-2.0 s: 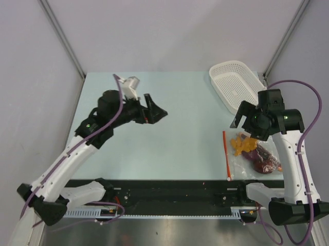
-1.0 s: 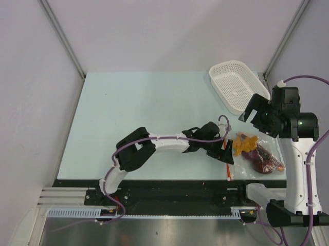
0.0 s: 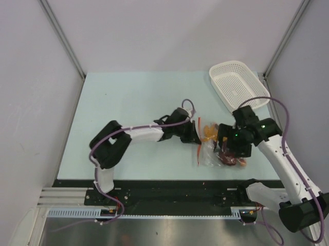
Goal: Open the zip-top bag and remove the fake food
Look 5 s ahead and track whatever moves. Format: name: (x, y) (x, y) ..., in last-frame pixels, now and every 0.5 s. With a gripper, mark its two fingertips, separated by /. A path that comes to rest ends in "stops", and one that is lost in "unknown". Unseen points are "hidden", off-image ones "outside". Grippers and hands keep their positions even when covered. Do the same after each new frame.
clear zip-top bag with orange zipper: (220, 144) (202, 142) (191, 137) (182, 136) (187, 148) (190, 154) (191, 156) (188, 153) (182, 154) stops
fake red onion: hidden (189, 142) (187, 139) hidden hidden hidden (185, 160) (185, 159) (184, 159) stops
fake yellow-orange ginger root: (212, 133) (192, 131) (183, 129) (180, 131) hidden hidden hidden hidden (170, 155) stops
fake dark red apple: (228, 158) hidden hidden (197, 135) (201, 156) (201, 163) (201, 166) (203, 160) (200, 155) (198, 158) (199, 159)
fake meat slab with orange rim: (227, 147) (203, 141) (193, 136) (189, 134) (191, 151) (191, 160) (192, 165) (190, 159) (187, 159) stops
robot's left gripper: (201, 144)/(201, 144) (183, 137)/(183, 137) (178, 134)/(178, 134) (163, 129)/(177, 135) (175, 128)/(185, 143) (182, 130)/(186, 138) (191, 137)/(192, 140) (185, 136)/(185, 136) (185, 142)/(185, 142) (187, 134)/(190, 144) (191, 136)/(192, 139)
robot's right gripper: (215, 151)/(233, 156) (186, 167)/(202, 159) (192, 148)/(195, 147) (195, 140)/(195, 140) (188, 146)/(188, 146) (191, 151)/(191, 151) (194, 150)/(194, 150) (196, 147)/(198, 144) (190, 142)/(193, 139) (189, 143)/(189, 143) (189, 144)/(189, 144)

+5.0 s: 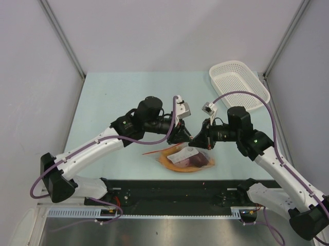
clear zip-top bag with orange zipper: (183, 156) (188, 150) (185, 142) (173, 137) (175, 139) (174, 139) (174, 138) (174, 138) (173, 137) (174, 139) (175, 140)
fake red onion: (182, 160) (185, 154) (185, 150) (173, 146) (176, 145) (176, 145) (176, 146) (176, 145) (175, 144) stops
fake yellow-orange ginger root: (170, 154) (173, 148) (173, 145) (166, 144) (168, 142) (168, 142) (168, 142) (167, 142) (167, 140) (167, 142) (168, 144)
fake dark red apple: (198, 159) (202, 153) (197, 144) (181, 136) (178, 134) (177, 134) (176, 134) (176, 134) (177, 133) (176, 131) (175, 130)
fake meat slab with orange rim: (186, 160) (188, 156) (184, 152) (173, 147) stops
robot's left gripper: (191, 136)/(192, 139) (188, 136)/(188, 136) (165, 145)/(165, 145) (158, 149)/(158, 149) (171, 148)/(171, 148) (170, 148)/(170, 148) (170, 150)/(170, 150) (170, 150)/(170, 150) (166, 151)/(166, 151) (163, 122)/(177, 128) (163, 123)/(168, 124)
robot's right gripper: (189, 144)/(189, 144) (194, 135)/(194, 135) (202, 120)/(202, 120) (182, 111)/(182, 111) (185, 122)/(196, 128) (178, 120)/(185, 123) (177, 113)/(185, 116) (173, 117)/(177, 118) (178, 116)/(178, 116) (176, 119)/(176, 119) (177, 120)/(177, 120)

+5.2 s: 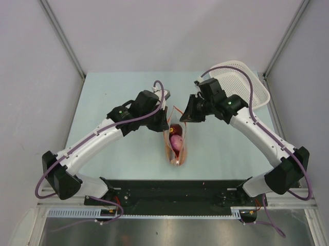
clear zip-top bag with orange zipper: (176, 139) (179, 141) (181, 142) (180, 145) (178, 145) (178, 145) stops
fake red onion: (176, 142) (181, 144) (181, 145) (180, 147) (180, 147) (180, 145) (181, 143) (182, 140) (199, 122) (230, 96) (238, 99)
fake yellow-orange ginger root: (168, 144) (170, 148) (170, 149) (169, 149) (167, 149) (165, 149) (163, 149) stops
fake dark red apple: (176, 131) (181, 131) (180, 133) hidden hidden hidden hidden hidden (171, 136) stops
fake meat slab with orange rim: (174, 147) (175, 148) (177, 149) (176, 151) (175, 150) (174, 150) (173, 150) (172, 150) (169, 151) stops
robot's left gripper: (168, 128)/(168, 128) (178, 127)/(178, 127) (178, 127)/(178, 127) (176, 132)/(176, 132) (179, 129)/(179, 129) (179, 131)/(179, 131) (180, 131)/(180, 131) (176, 130)/(176, 130) (172, 132)/(172, 132) (176, 135)/(176, 135) (179, 136)/(179, 136)
robot's right gripper: (181, 120)/(182, 120) (186, 126)/(189, 126) (182, 141)/(184, 141) (180, 144)/(180, 144) (180, 141)/(183, 141) (174, 144)/(183, 144) (170, 146)/(181, 146) (173, 146)/(182, 146) (192, 118)/(200, 120) (233, 91)/(242, 97) (236, 92)/(249, 101)

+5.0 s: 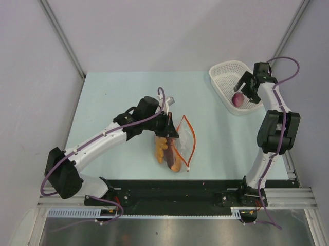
clear zip-top bag with orange zipper: (175, 146) (190, 147) (204, 150) (220, 155) (221, 153) (221, 149) (217, 150) (218, 150) (216, 149) (212, 144) (206, 144)
fake red onion: (238, 99) (233, 94) (230, 92) stops
fake yellow-orange ginger root: (161, 149) (175, 148) (190, 152) (210, 161) (211, 156) (211, 154) (207, 155) (207, 154) (204, 149) (205, 147) (213, 139)
fake dark red apple: (170, 137) hidden hidden (220, 152) (220, 145) (220, 140) hidden hidden hidden hidden (203, 139)
fake meat slab with orange rim: (171, 153) (184, 153) (197, 155) (216, 161) (218, 158) (218, 155) (213, 156) (214, 156) (213, 155) (208, 152) (201, 151)
robot's left gripper: (178, 136)/(178, 136) (193, 135)/(193, 135) (212, 139)/(212, 139) (221, 138)/(221, 138) (220, 137)/(220, 137) (216, 135)/(216, 135) (214, 137)/(214, 137) (217, 139)/(217, 139) (217, 140)/(217, 140) (207, 131)/(207, 131) (203, 131)/(203, 131)
robot's right gripper: (236, 92)/(249, 100) (213, 120)/(219, 122) (215, 143)/(216, 143) (217, 149)/(219, 150) (222, 147)/(229, 151) (212, 145)/(216, 146) (206, 148)/(210, 150) (211, 145)/(217, 148) (209, 140)/(212, 141) (208, 140)/(211, 141) (216, 139)/(218, 139)

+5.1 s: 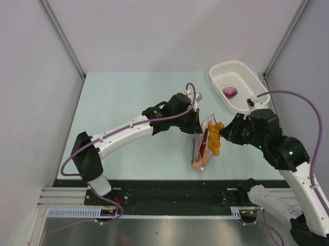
clear zip-top bag with orange zipper: (204, 143) (205, 145) (205, 146) (206, 145) (208, 145) (208, 146) (211, 147) (213, 146) (206, 144) (197, 143) (194, 141)
fake yellow-orange ginger root: (214, 137) (237, 104) (245, 95) (246, 97) stops
fake dark red apple: (203, 139) (203, 140) (203, 141) (204, 141) (205, 141) (205, 142) (208, 142) (208, 140) (198, 139) (187, 139) (185, 139)
fake meat slab with orange rim: (199, 151) (199, 151) (199, 152) (200, 152) (201, 151) (202, 152) (207, 153) (211, 152) (205, 150) (196, 149) (193, 148)
robot's left gripper: (201, 131)/(201, 131) (201, 135)/(201, 135) (204, 137)/(204, 137) (206, 135)/(206, 135) (210, 133)/(210, 133) (211, 134)/(211, 134) (210, 137)/(210, 137) (209, 138)/(209, 138) (210, 140)/(210, 140) (208, 142)/(208, 142) (195, 140)/(198, 141)
robot's right gripper: (220, 131)/(223, 132) (252, 89)/(254, 91) (248, 83)/(255, 89) (230, 107)/(239, 112) (218, 141)/(219, 141) (206, 141)/(206, 141) (210, 141)/(211, 142) (206, 137)/(219, 142) (195, 134)/(210, 138) (185, 137)/(196, 140) (180, 136)/(190, 139)

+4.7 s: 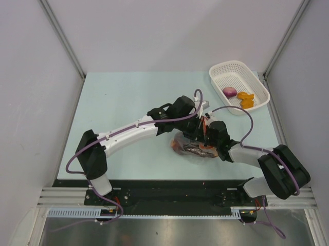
clear zip-top bag with orange zipper: (194, 142) (194, 140) (194, 141) (195, 142) (199, 144) (201, 146) (203, 148) (203, 149) (203, 149) (202, 149) (204, 150)
fake dark red apple: (185, 140) (186, 138) (188, 135) (205, 133) (209, 126) (236, 102) (244, 100) (238, 100) stops
robot's left gripper: (205, 142)/(205, 142) (189, 131)/(192, 132) (186, 128)/(199, 132) (192, 125)/(201, 127) (193, 127)/(195, 127) (197, 130)/(197, 130) (201, 133)/(201, 133) (200, 133)/(200, 133) (200, 132)/(200, 132) (201, 132)/(201, 132) (174, 132)/(183, 134)
robot's right gripper: (180, 137)/(191, 140) (178, 134)/(187, 137) (183, 134)/(191, 136) (193, 139)/(203, 141) (204, 132)/(215, 134) (238, 94)/(248, 101) (244, 90)/(256, 100) (228, 114)/(240, 120) (205, 149)/(207, 149) (201, 150)/(204, 150) (200, 155)/(208, 157)

